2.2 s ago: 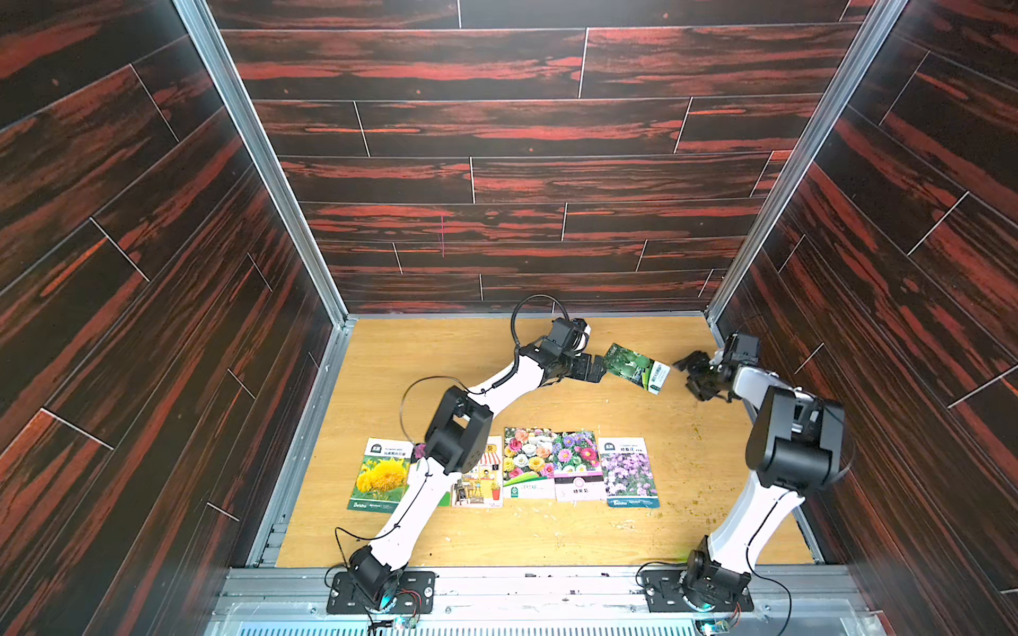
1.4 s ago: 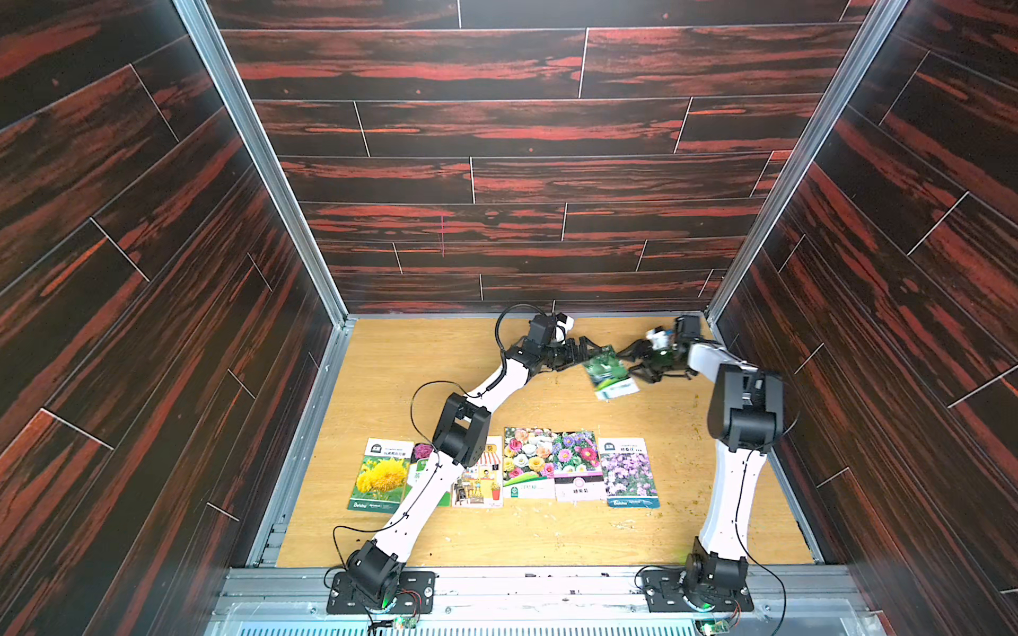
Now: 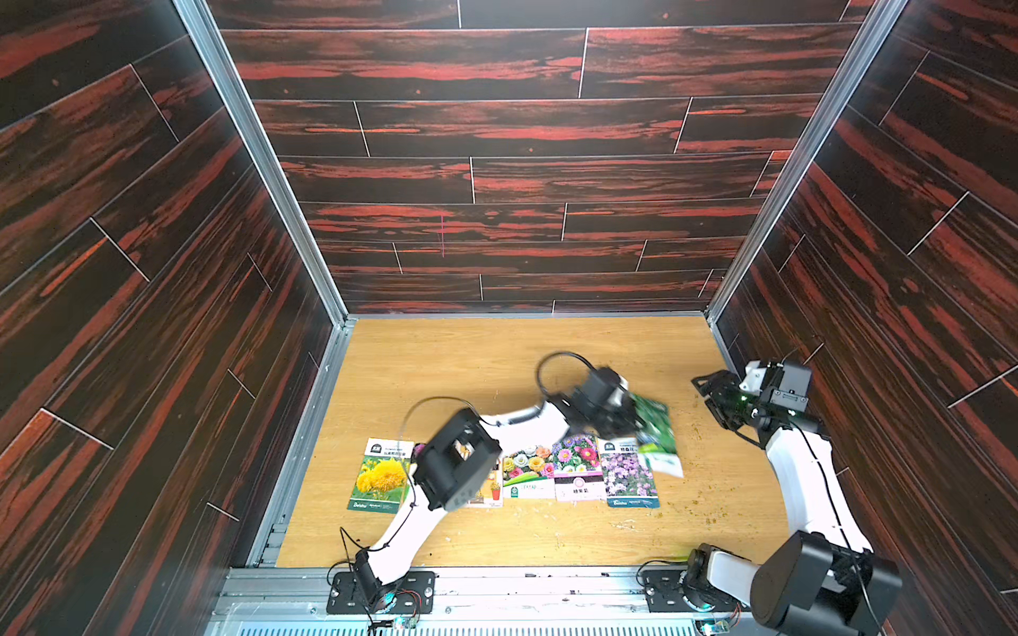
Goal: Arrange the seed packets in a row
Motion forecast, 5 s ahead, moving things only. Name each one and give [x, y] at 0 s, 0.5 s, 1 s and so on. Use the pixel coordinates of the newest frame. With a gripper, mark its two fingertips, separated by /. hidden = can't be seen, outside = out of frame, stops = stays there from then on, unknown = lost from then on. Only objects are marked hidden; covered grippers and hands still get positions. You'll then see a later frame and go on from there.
dark green seed packet: [655, 436] [692, 453] [683, 469] [681, 472] stops
robot's left gripper: [645, 424]/[645, 424] [683, 443]/[683, 443] [657, 467]/[671, 463] [662, 455]/[703, 449] [632, 437]/[677, 444] [547, 399]/[589, 399] [517, 388]/[559, 385] [492, 380]/[534, 375] stops
robot's right gripper: [693, 380]/[705, 400] [708, 419]/[720, 442] [707, 431]/[718, 454] [700, 433]/[710, 455] [695, 435]/[705, 457] [678, 437]/[689, 458] [685, 425]/[699, 446] [683, 441]/[698, 463] [678, 449]/[692, 471] [677, 453]/[691, 475] [643, 426]/[660, 443]

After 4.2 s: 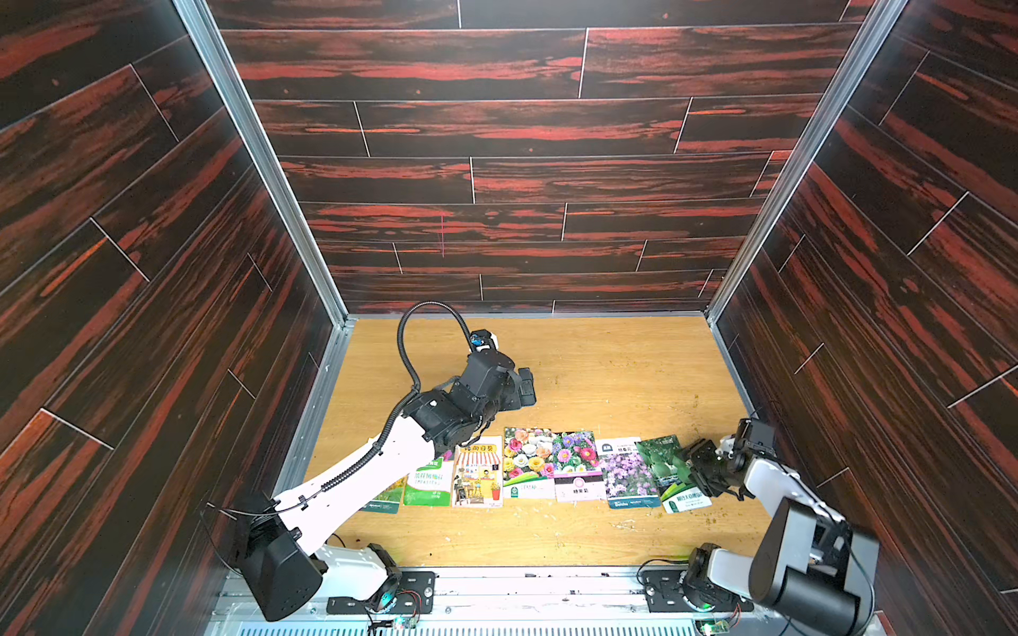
robot's left gripper: [488, 383]/[530, 377] [488, 384]/[530, 378] [477, 382]/[520, 376] [465, 383]/[507, 375] [465, 383]/[507, 375] [464, 383]/[507, 375] [464, 383]/[507, 376] [463, 382]/[505, 375] [398, 365]/[438, 358] [352, 390]/[389, 378] [370, 415]/[407, 406]
robot's right gripper: [675, 453]/[689, 475] [677, 449]/[691, 471] [621, 433]/[640, 448] [617, 438]/[636, 452] [617, 436]/[636, 450] [619, 430]/[638, 443] [614, 434]/[634, 447] [617, 433]/[637, 445] [635, 355]/[659, 366] [675, 394]/[703, 405] [678, 404]/[707, 413]

